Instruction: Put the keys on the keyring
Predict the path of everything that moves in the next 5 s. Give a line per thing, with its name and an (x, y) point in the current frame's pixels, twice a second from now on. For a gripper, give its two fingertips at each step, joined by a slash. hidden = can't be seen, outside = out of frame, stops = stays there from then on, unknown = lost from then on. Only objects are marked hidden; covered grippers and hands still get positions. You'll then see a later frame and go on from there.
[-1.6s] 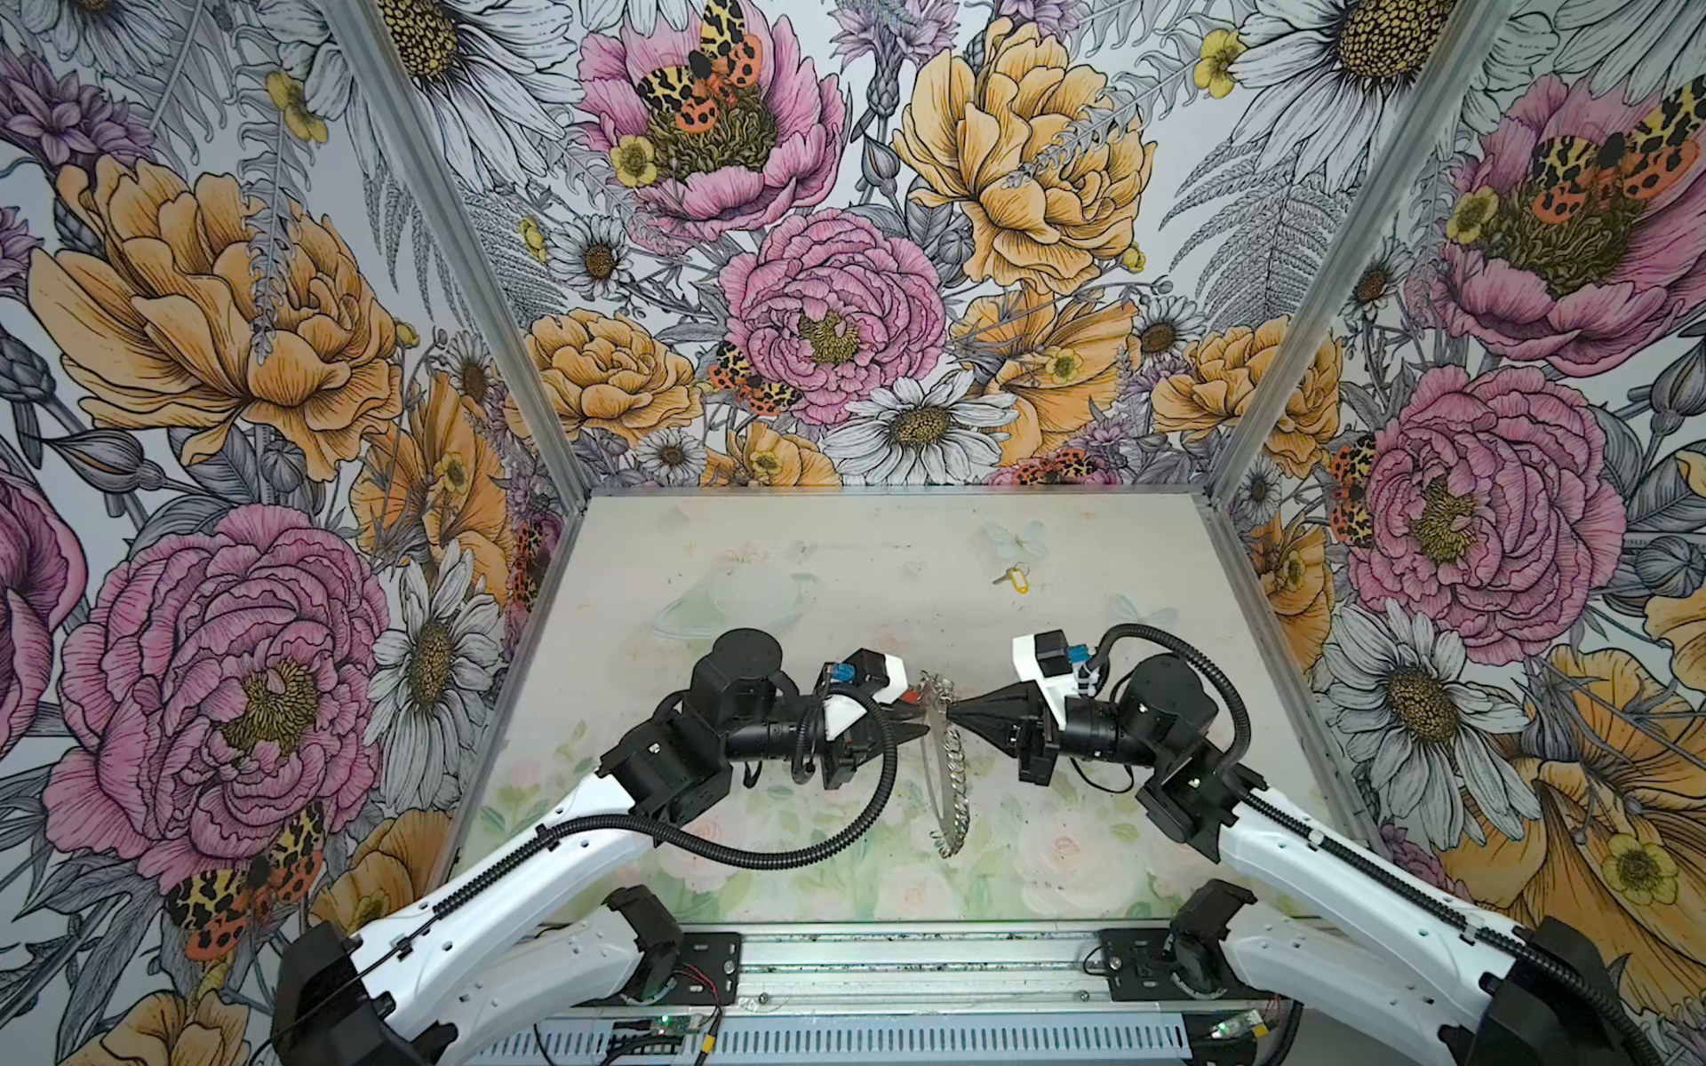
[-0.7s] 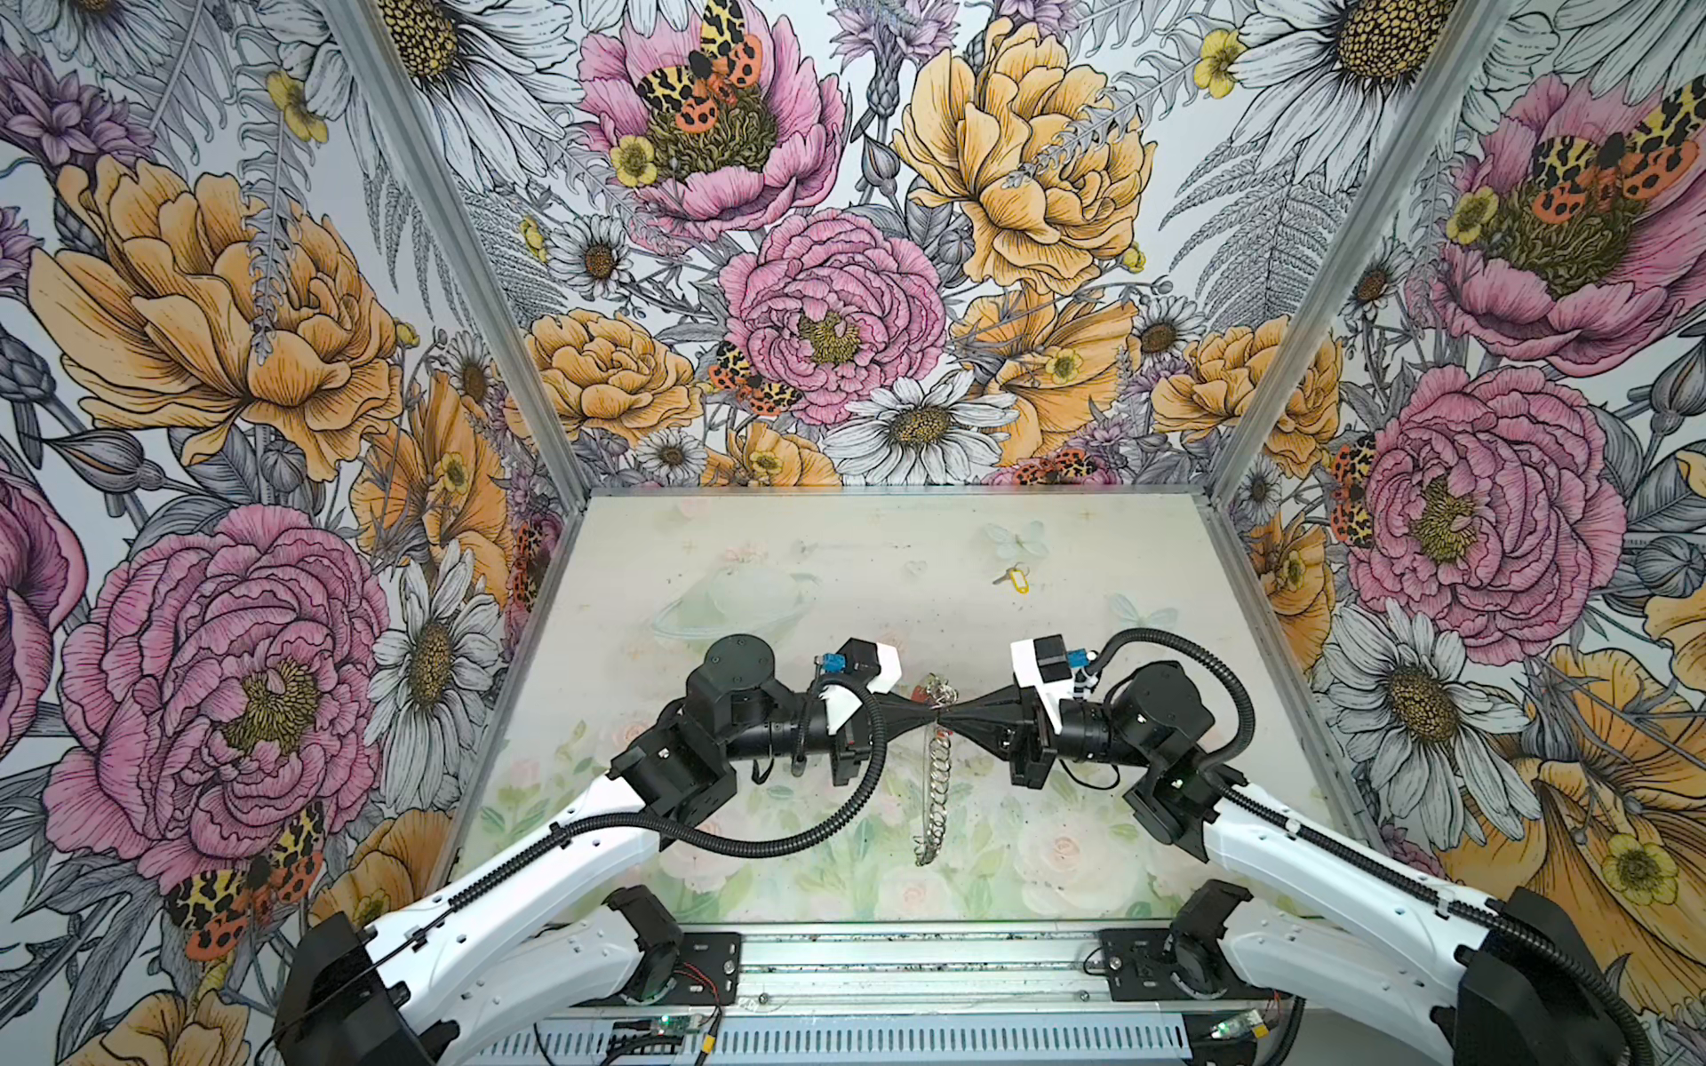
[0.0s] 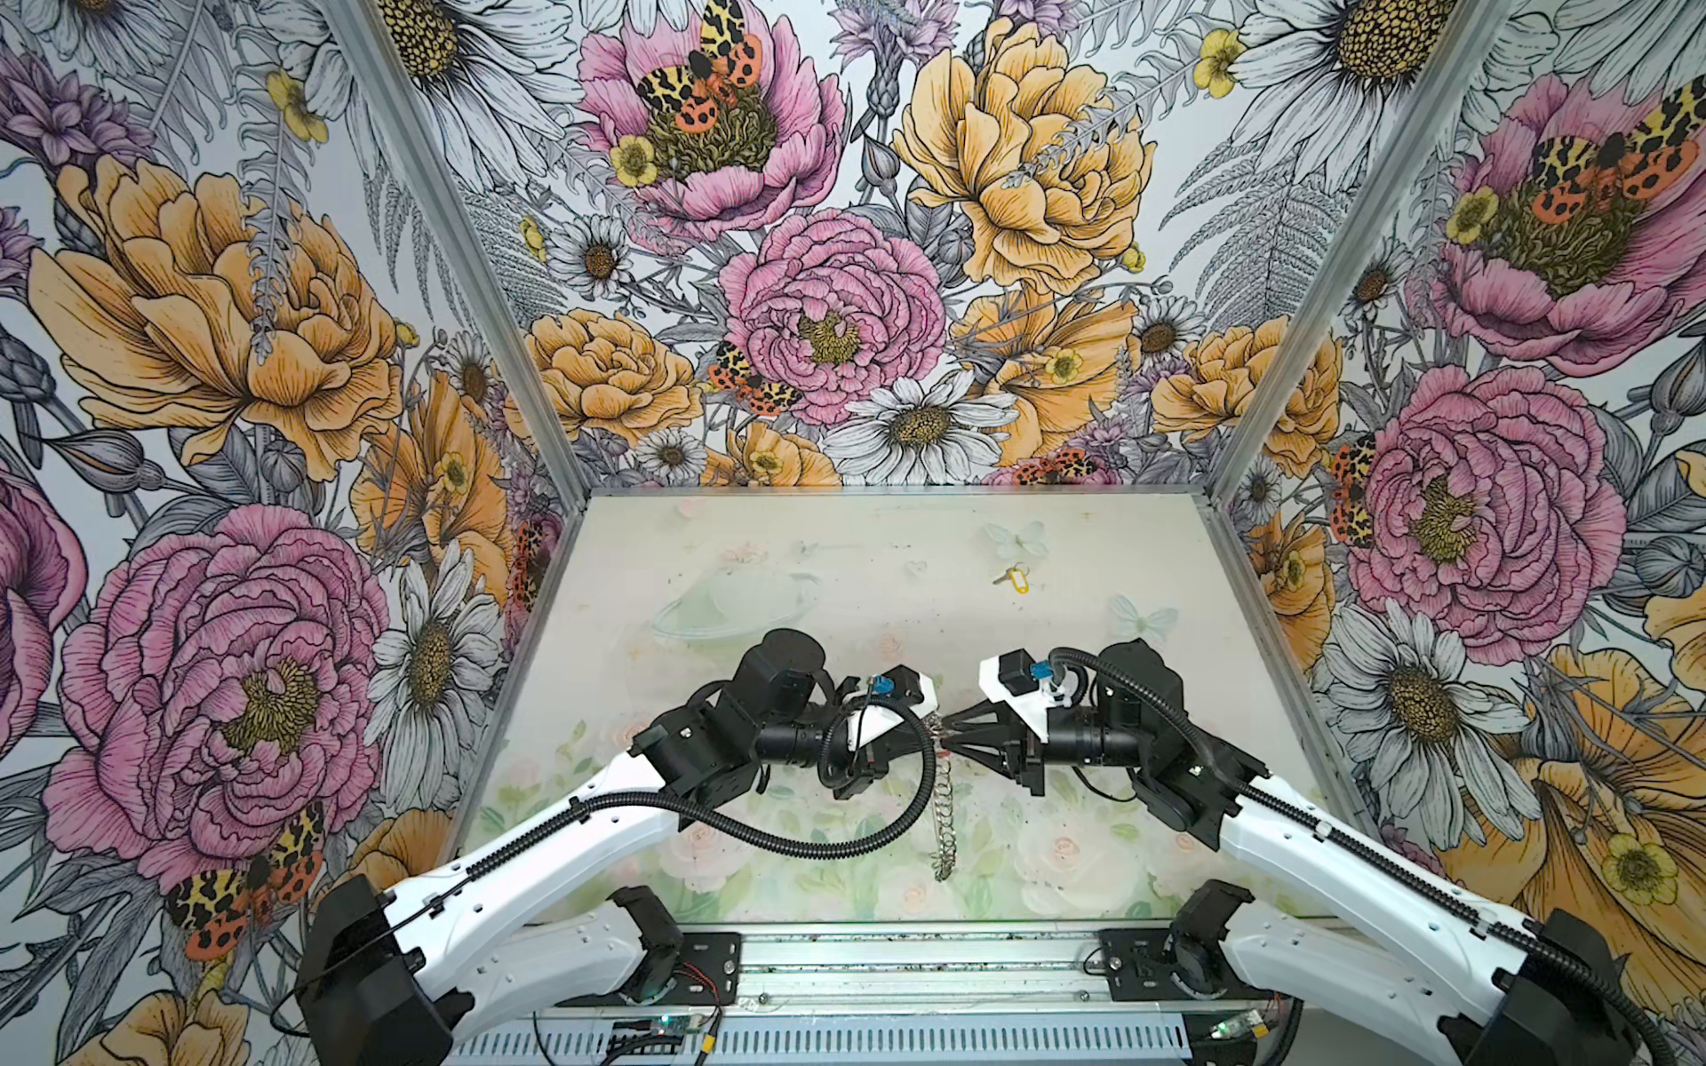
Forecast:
large metal keyring with small rings: (944, 794) (928, 802) (918, 806) (922, 802) (930, 785) (934, 795) (936, 796) (938, 797) (935, 790) (924, 769) (914, 765)
key with red tag: (933, 730) hidden hidden hidden (922, 714) (920, 720) (916, 720) (912, 720) (912, 717) (902, 709) (890, 706)
robot's left gripper: (930, 742)/(930, 742) (928, 752)/(929, 752) (928, 751)/(928, 751) (927, 749)/(927, 749) (916, 730)/(920, 747) (924, 734)/(926, 745) (931, 742)/(931, 746) (932, 743)/(932, 747) (931, 743)/(931, 743) (917, 716)/(917, 716) (899, 719)/(899, 720)
robot's right gripper: (941, 741)/(942, 725) (938, 750)/(939, 740) (933, 755)/(934, 750) (933, 751)/(933, 751) (940, 738)/(940, 738) (939, 740)/(939, 740) (938, 739)/(938, 739) (935, 742)/(935, 742) (935, 740)/(935, 738) (986, 662)/(1003, 643) (1048, 594)/(1065, 596)

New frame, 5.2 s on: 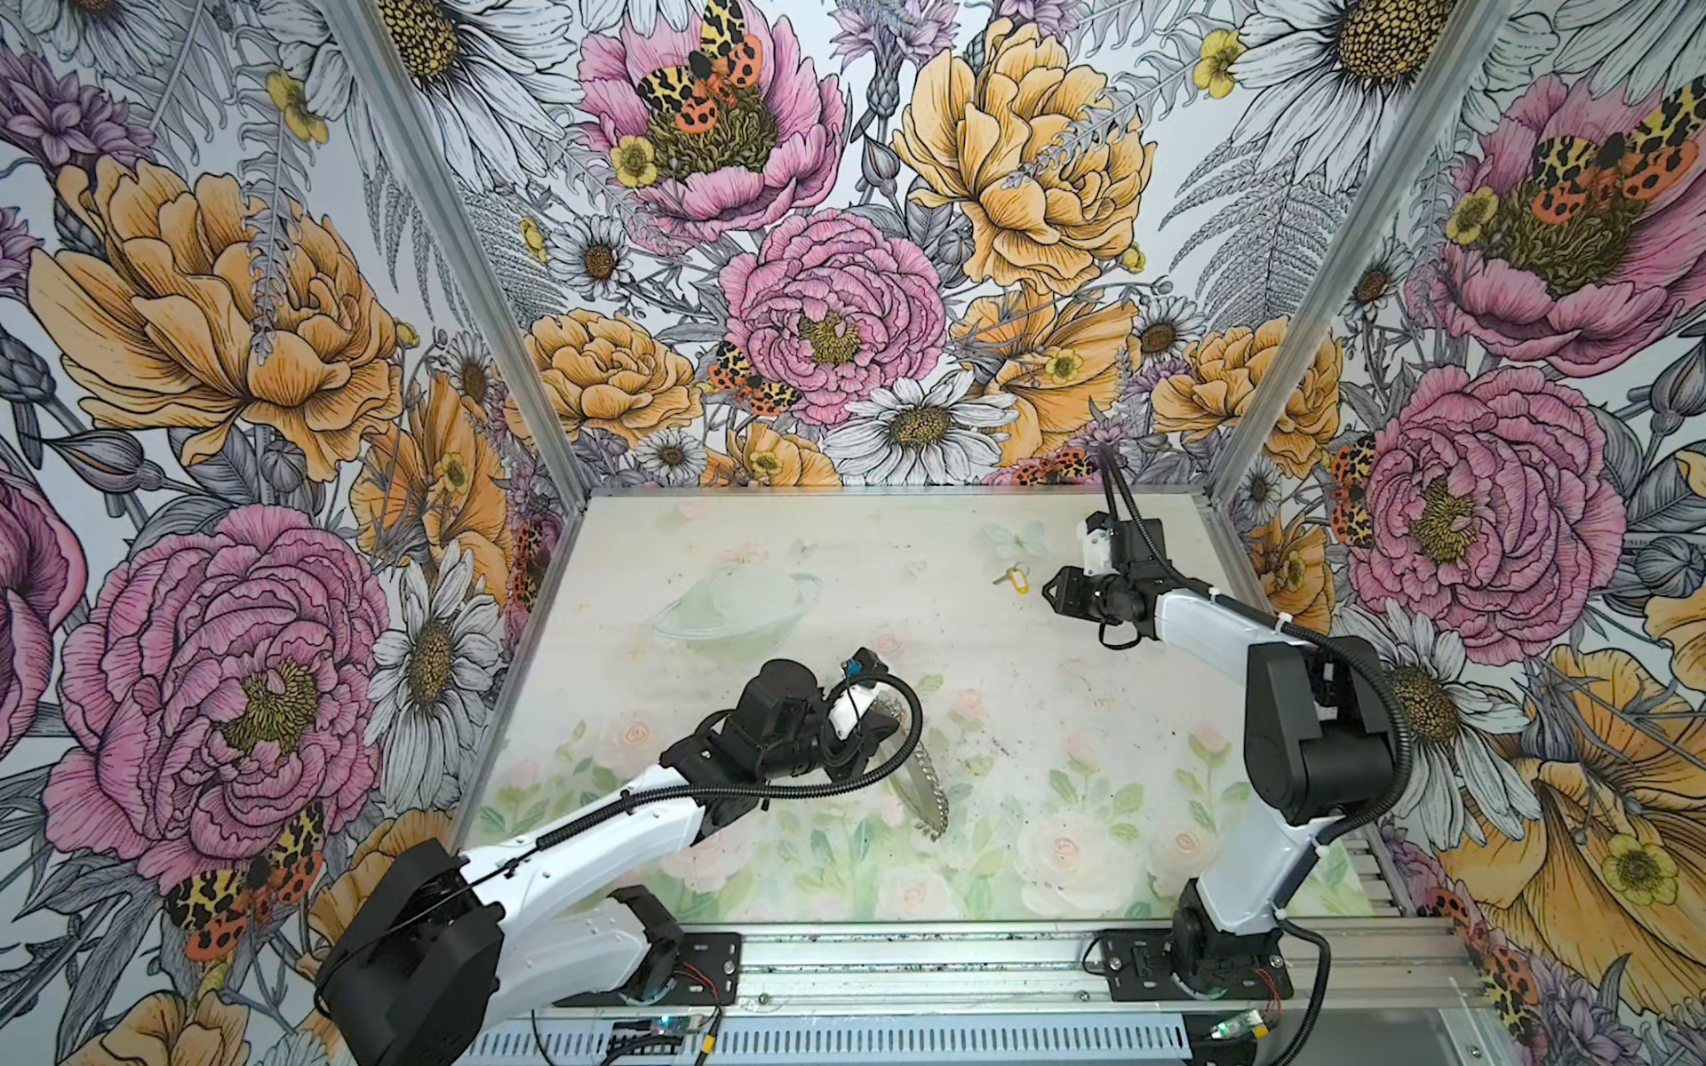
large metal keyring with small rings: (912, 770) (914, 770) (905, 764) (904, 762) (904, 762) (906, 760) (920, 779) (931, 810) (924, 819) (911, 822) (909, 824)
key with red tag: hidden hidden (874, 698) (874, 696) (874, 693) (876, 693) (910, 730) (926, 761) (928, 775) (927, 786) (925, 790)
key with yellow tag: (1013, 578) (1013, 578) (1013, 578) (1007, 575) (1000, 571) (995, 592) (981, 649) (958, 721) (944, 762) (936, 788) (935, 798)
robot's left gripper: (896, 724)/(896, 725) (900, 726)/(900, 726) (897, 717)/(897, 718) (897, 718)/(897, 718) (896, 714)/(896, 715) (893, 712)/(893, 713) (912, 737)/(912, 737) (919, 769)/(919, 769) (914, 782)/(914, 782) (915, 786)/(915, 787) (915, 795)/(915, 795)
robot's right gripper: (1043, 589)/(1060, 593) (1023, 559)/(1037, 563) (1019, 565)/(1031, 569) (1020, 565)/(1026, 567) (1015, 566)/(1015, 566) (1007, 579)/(1007, 579) (989, 653)/(989, 653) (952, 725)/(952, 725) (940, 774)/(940, 774) (941, 787)/(941, 787) (939, 796)/(939, 796)

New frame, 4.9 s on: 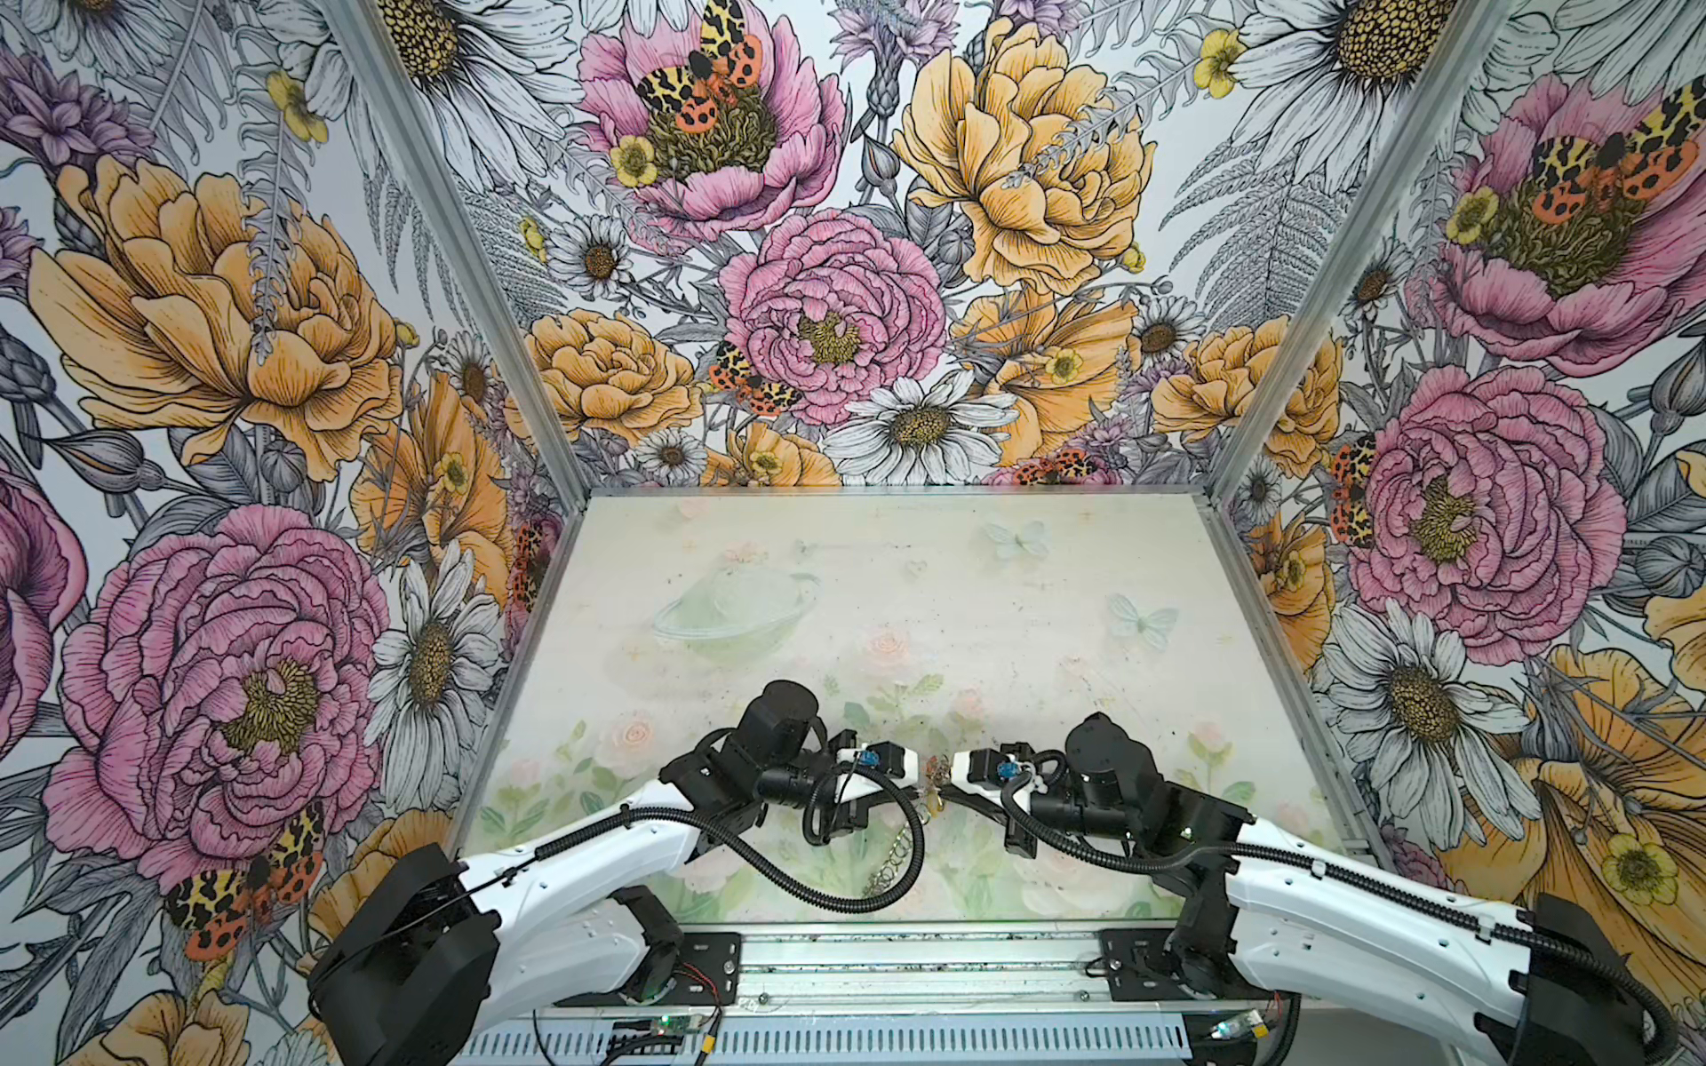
large metal keyring with small rings: (909, 823) (911, 826) (914, 828) (910, 835) (918, 842) (925, 847) (914, 849) (913, 854) (912, 860) (912, 871) (922, 882)
key with red tag: (925, 789) (925, 796) (927, 799) (923, 793) (924, 798) (924, 805) (922, 806) (921, 813) (920, 819) (920, 826) (922, 837)

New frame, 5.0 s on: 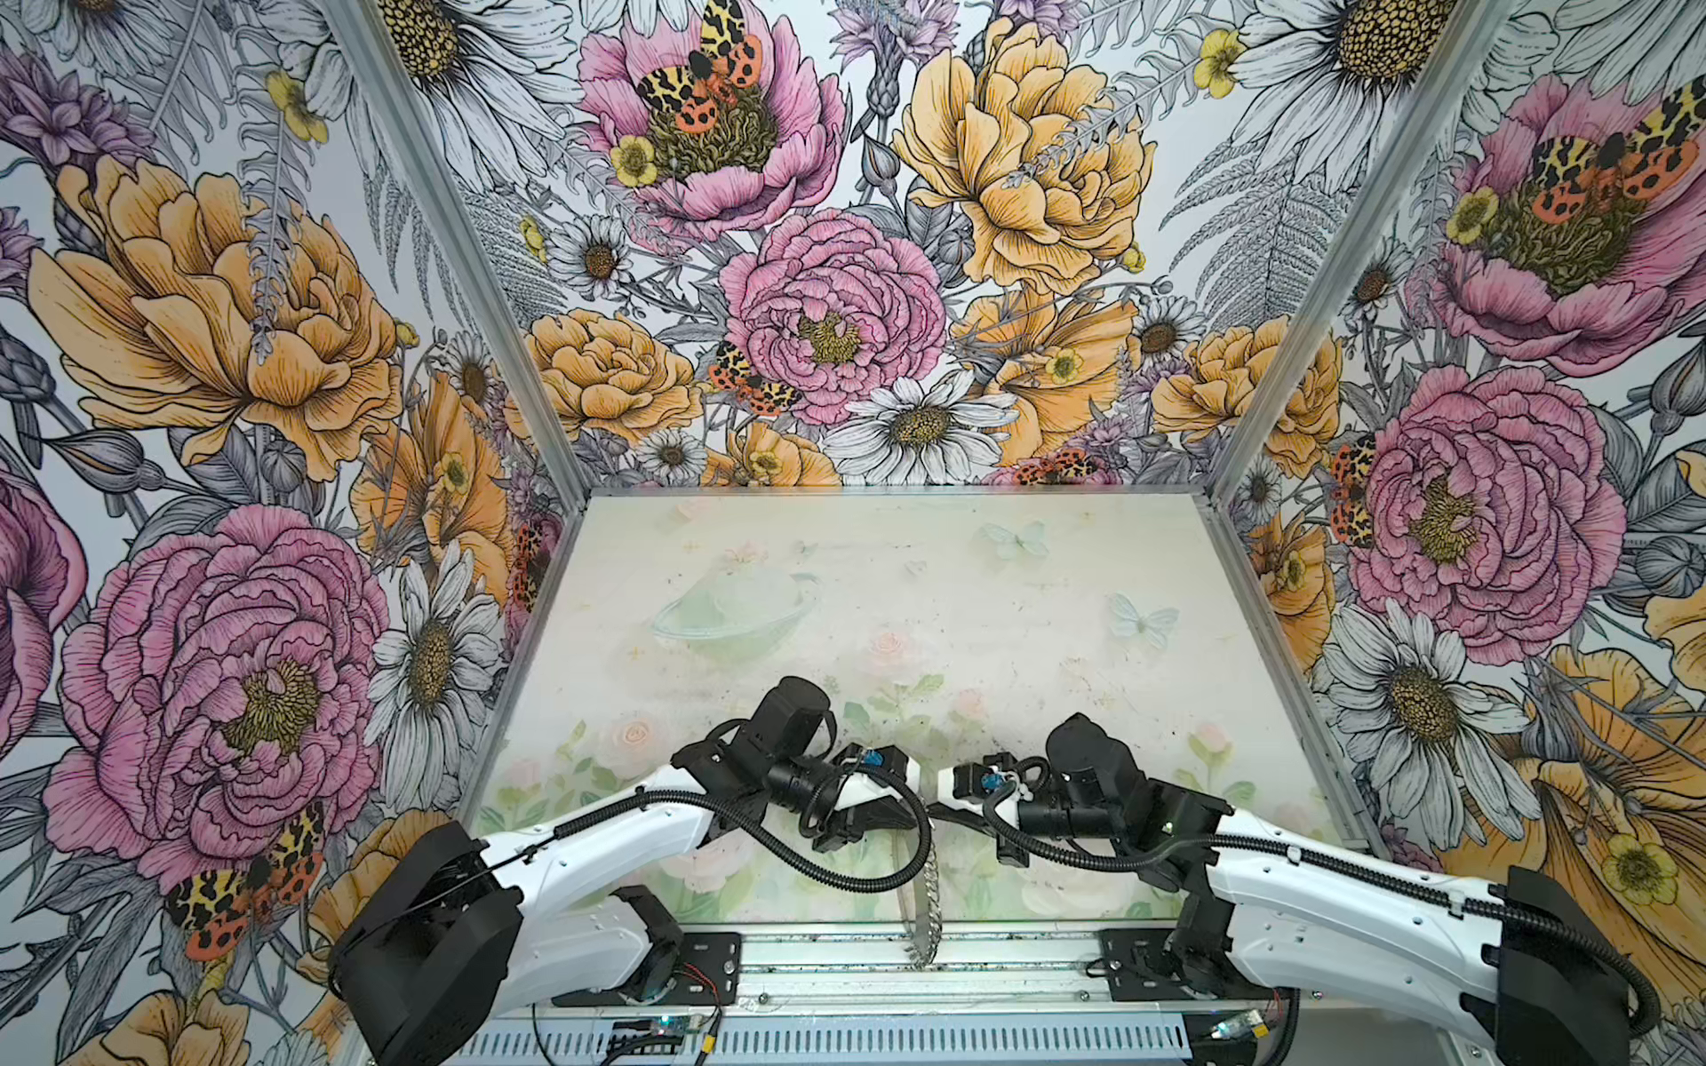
large metal keyring with small rings: (922, 882) (920, 877) (922, 869) (925, 865) (932, 860) (936, 857) (938, 853) (932, 842) stops
key with red tag: (922, 837) (922, 834) (922, 827) (925, 820) (929, 817) (930, 815) (930, 813) (926, 804) stops
robot's left gripper: (914, 826)/(914, 826) (916, 820)/(916, 820) (914, 812)/(914, 813) (918, 816)/(918, 816) (920, 809)/(920, 809) (920, 806)/(920, 807) (919, 806)/(919, 806) (918, 796)/(918, 796) stops
robot's right gripper: (927, 813)/(927, 813) (928, 806)/(928, 806) (923, 793)/(923, 792) (915, 796)/(915, 791) (916, 794)/(917, 782) (918, 789)/(921, 771) (913, 788)/(917, 764) (924, 783)/(931, 751) (932, 777)/(942, 743) (931, 799)/(935, 774) (928, 799)/(932, 778)

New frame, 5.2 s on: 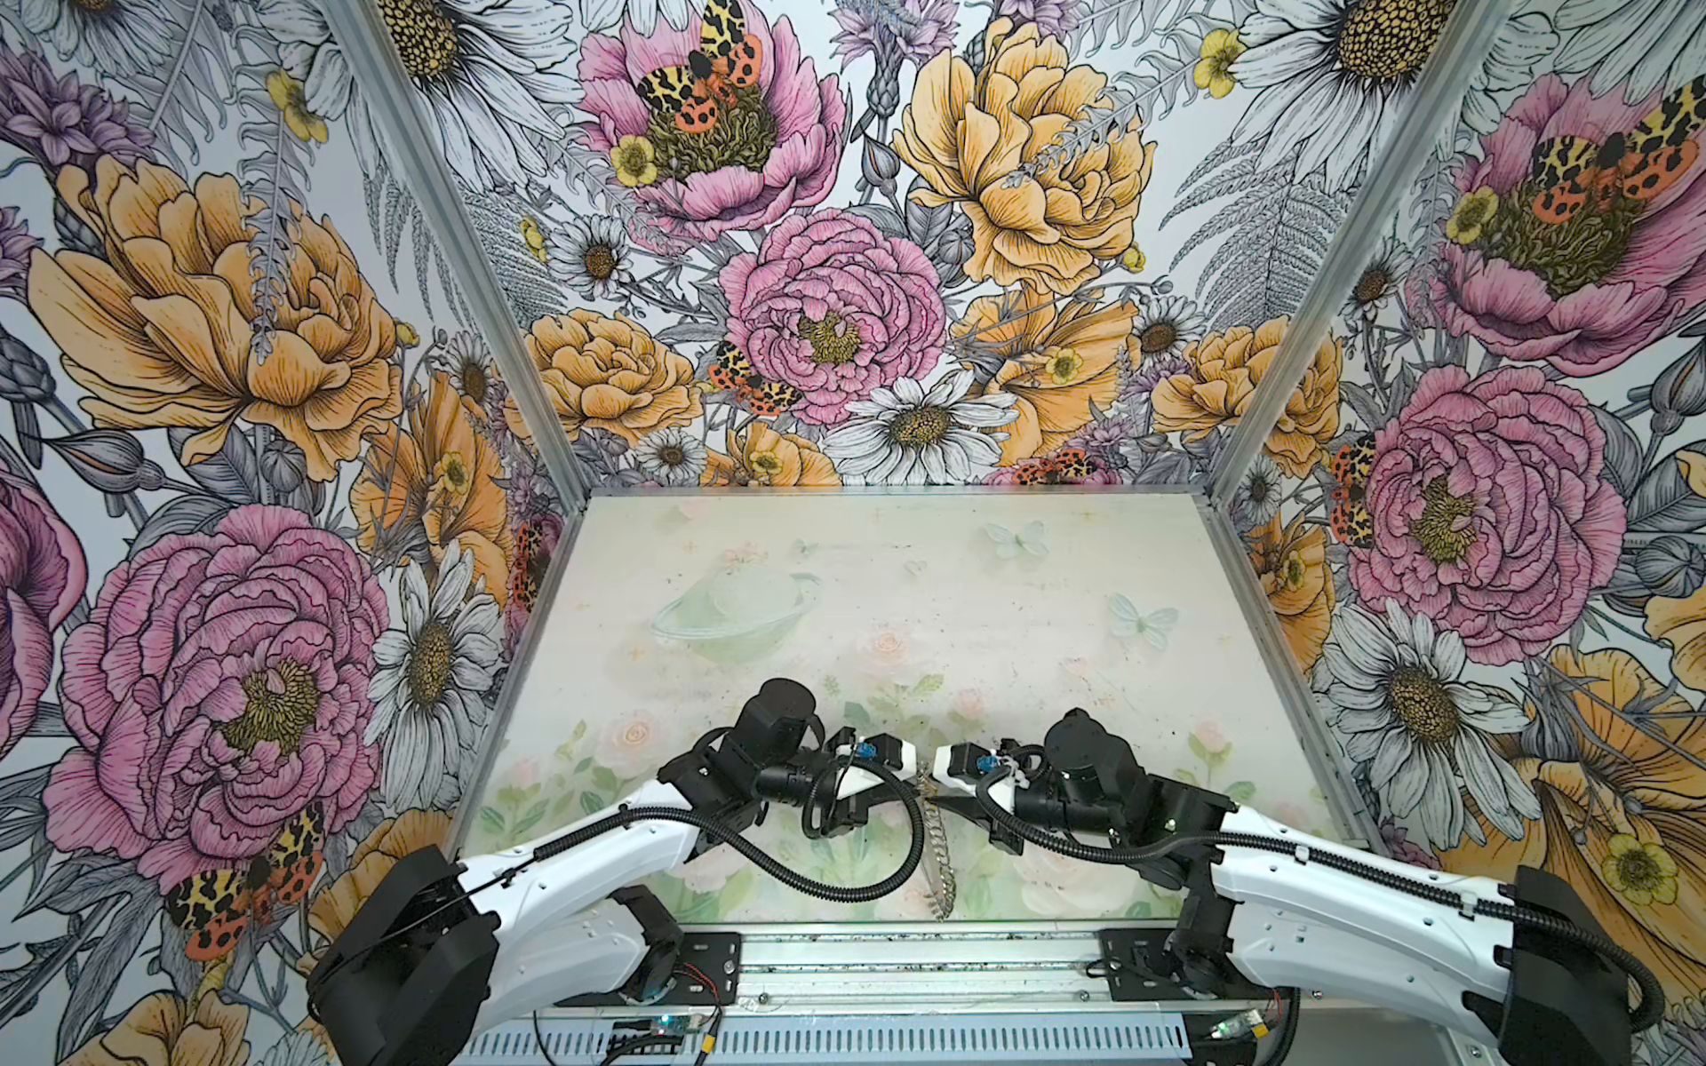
key with red tag: (925, 797) hidden hidden hidden (920, 757) hidden hidden hidden (920, 762) (922, 762) hidden
robot's left gripper: (917, 793)/(917, 793) (917, 798)/(917, 798) (917, 798)/(917, 799) (917, 798)/(917, 800) (910, 750)/(916, 770) (901, 737)/(918, 748) (914, 762)/(929, 774) (912, 761)/(923, 769) (899, 746)/(913, 750) (911, 762)/(929, 767) (915, 767)/(929, 773)

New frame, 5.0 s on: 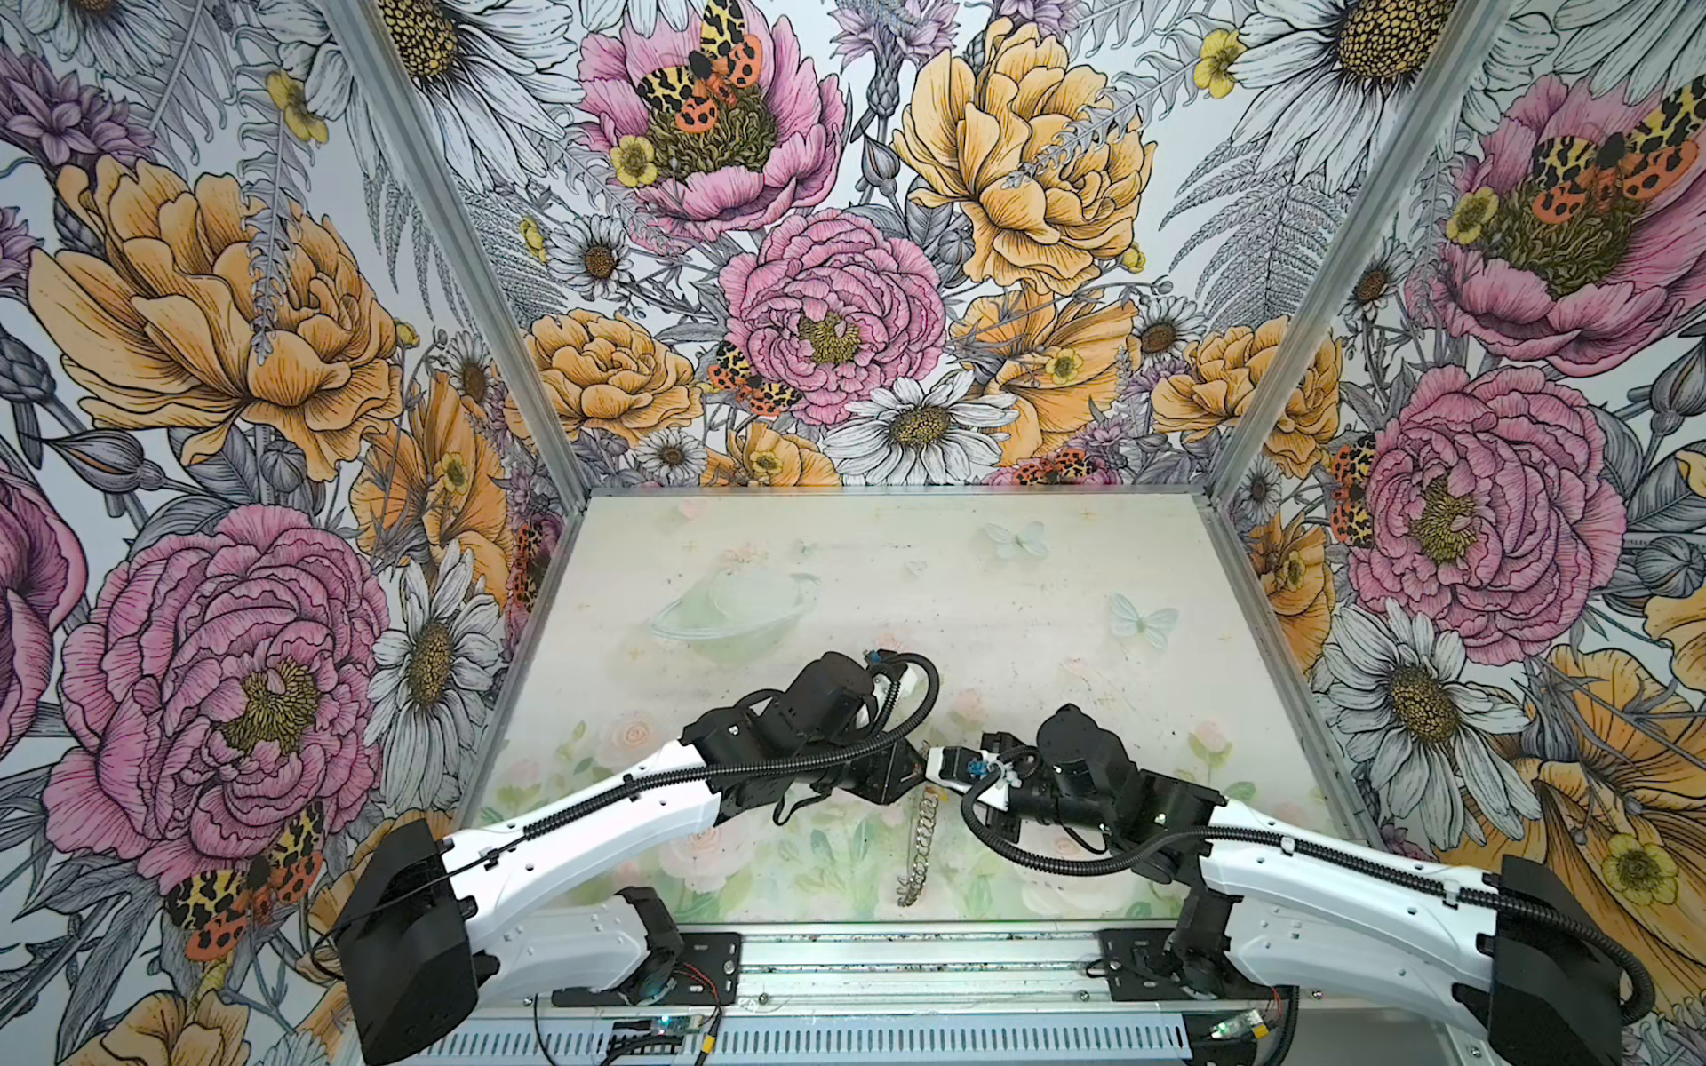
large metal keyring with small rings: (920, 831) (920, 837) (921, 840) (922, 844) (925, 833) (938, 823) (943, 812) (933, 738) (922, 741) (912, 797) (934, 812)
key with red tag: hidden hidden hidden hidden hidden (912, 765) (910, 761) (944, 725) (960, 728) (949, 765) (936, 777)
robot's left gripper: (915, 767)/(929, 773) (918, 767)/(926, 770) (917, 769)/(926, 772) (924, 773)/(925, 774) (921, 764)/(921, 764) (915, 748)/(915, 748) (914, 741)/(914, 741) (896, 763)/(904, 764) (875, 736)/(887, 740) (877, 737)/(888, 749) (904, 755)/(909, 769)
robot's right gripper: (927, 778)/(927, 778) (928, 780)/(928, 780) (927, 783)/(927, 783) (926, 785)/(926, 785) (929, 777)/(929, 777) (933, 760)/(933, 760) (937, 744)/(937, 744) (949, 702)/(949, 702) (959, 705)/(959, 705) (947, 740)/(947, 740) (933, 758)/(933, 758)

